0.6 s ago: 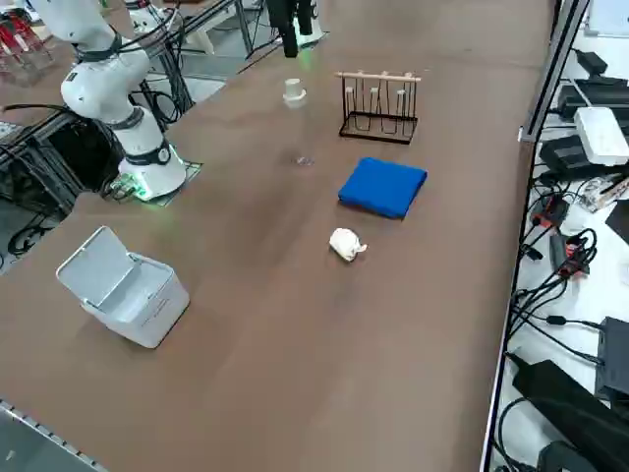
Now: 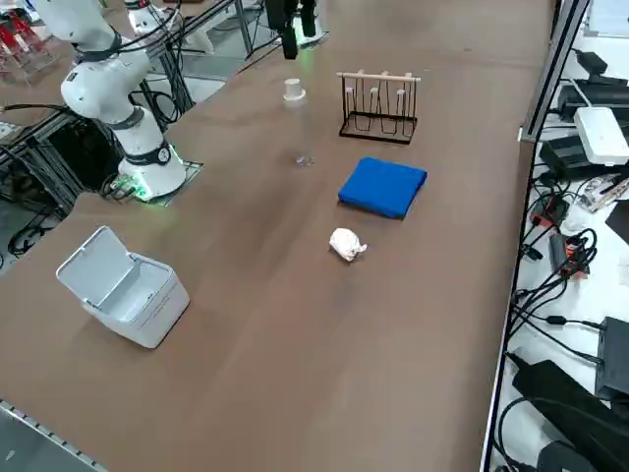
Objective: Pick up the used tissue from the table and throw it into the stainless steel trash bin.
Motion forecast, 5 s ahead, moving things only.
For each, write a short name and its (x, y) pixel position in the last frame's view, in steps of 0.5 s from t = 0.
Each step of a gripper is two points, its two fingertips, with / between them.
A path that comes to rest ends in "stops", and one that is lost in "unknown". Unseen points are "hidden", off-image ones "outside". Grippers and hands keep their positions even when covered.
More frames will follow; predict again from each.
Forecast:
crumpled white tissue: (347, 244) (347, 244) (347, 244) (347, 244) (347, 244) (347, 244) (347, 245) (348, 246) (336, 247) (285, 243) (234, 239)
gripper: (291, 58)/(311, 37) (301, 93)/(321, 71) (326, 152)/(344, 128) (353, 204)/(369, 179) (353, 236)/(368, 211) (344, 248)/(358, 225) (338, 254)/(351, 231) (339, 256)/(351, 235) (341, 253)/(347, 242) (311, 244)/(317, 236) (247, 235)/(253, 227)

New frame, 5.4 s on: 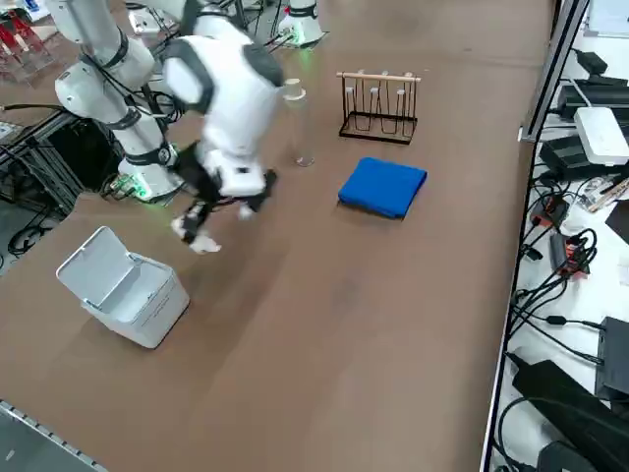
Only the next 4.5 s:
crumpled white tissue: (196, 236) (177, 253) (158, 270) (144, 282) stops
gripper: (189, 239)/(196, 230) (136, 265)/(144, 253) (125, 288)/(136, 271) (121, 295)/(143, 261) (156, 231)/(182, 196) (237, 152)/(261, 116) (299, 83)/(319, 55) (306, 49)/(323, 24) (300, 36)/(314, 15) (294, 40)/(309, 19)

